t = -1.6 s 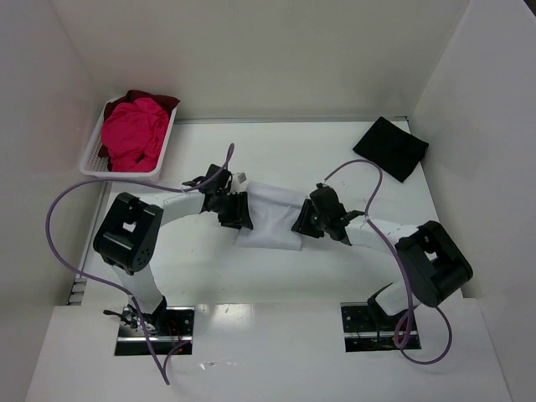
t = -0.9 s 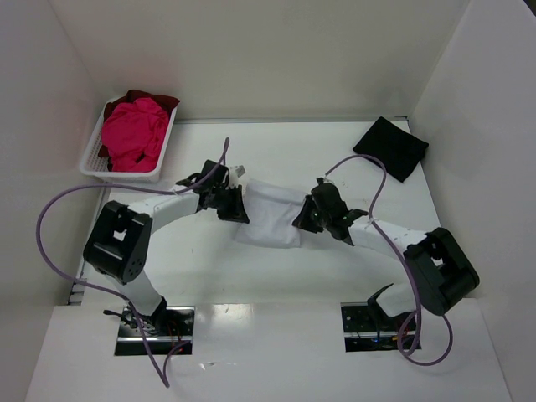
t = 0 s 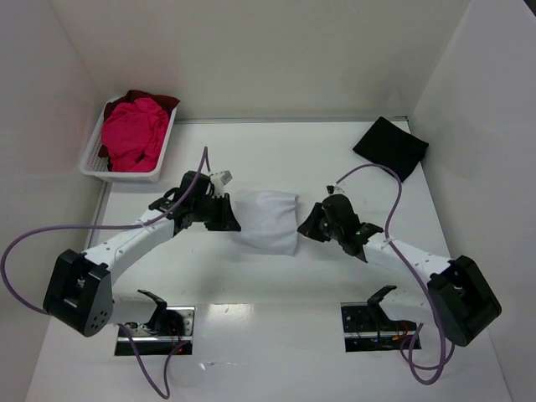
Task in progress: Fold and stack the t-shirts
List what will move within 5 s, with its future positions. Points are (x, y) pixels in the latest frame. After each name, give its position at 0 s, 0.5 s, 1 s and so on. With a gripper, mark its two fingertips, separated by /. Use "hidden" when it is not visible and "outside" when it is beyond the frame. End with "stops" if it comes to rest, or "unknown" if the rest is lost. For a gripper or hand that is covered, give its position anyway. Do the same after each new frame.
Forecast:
robot's left gripper: (240, 228)/(240, 228) (224, 213)/(245, 213) (253, 209)/(253, 209) (253, 209)/(253, 209) (244, 196)/(253, 196) (262, 212)/(262, 212) (271, 235)/(271, 235) (270, 241)/(270, 241) (268, 242)/(268, 242) (245, 195)/(261, 193) (238, 211)/(257, 211)
robot's right gripper: (298, 229)/(301, 230) (295, 215)/(304, 218) (282, 210)/(282, 210) (288, 226)/(288, 226) (294, 221)/(294, 221) (272, 196)/(272, 196) (266, 210)/(266, 210) (267, 202)/(267, 202) (279, 190)/(279, 190) (284, 169)/(290, 172) (290, 218)/(302, 222)

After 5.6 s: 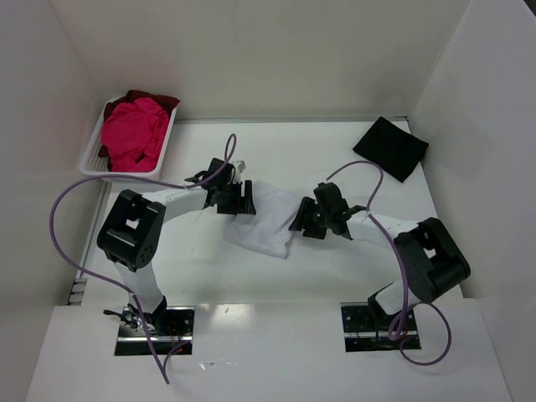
folded white t-shirt: (265, 219) (260, 218) (256, 211) (311, 170) (335, 162) (359, 155) (383, 148) stops
robot's left gripper: (237, 212)/(255, 212) (218, 189)/(239, 186) (196, 178)/(219, 173) (194, 181)/(216, 177) (196, 187)/(218, 182) (203, 183)/(224, 179) (204, 184)/(225, 180) (203, 181)/(224, 177) (202, 181)/(223, 178) (202, 183)/(224, 180) (190, 159)/(215, 159)
robot's right gripper: (290, 228)/(303, 233) (276, 222)/(288, 228) (280, 216)/(280, 216) (329, 164)/(329, 164) (342, 126)/(342, 126) (395, 120)/(395, 120) (390, 136)/(409, 150) (403, 114)/(405, 115) (392, 152)/(392, 152) (397, 162)/(400, 163) (368, 108)/(393, 120)

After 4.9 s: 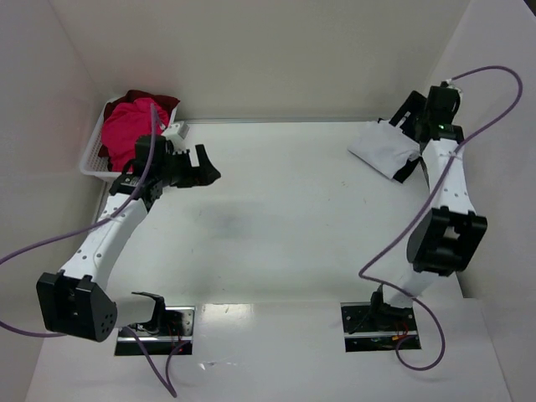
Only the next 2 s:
robot's left gripper: (195, 176)/(219, 174) (199, 149)/(222, 148) (191, 159)/(216, 158) (186, 158)/(212, 159) (183, 163)/(210, 163)
robot's right gripper: (393, 121)/(415, 136) (302, 155)/(325, 161) (309, 156)/(332, 165) (309, 151)/(332, 160) (308, 149)/(332, 158)

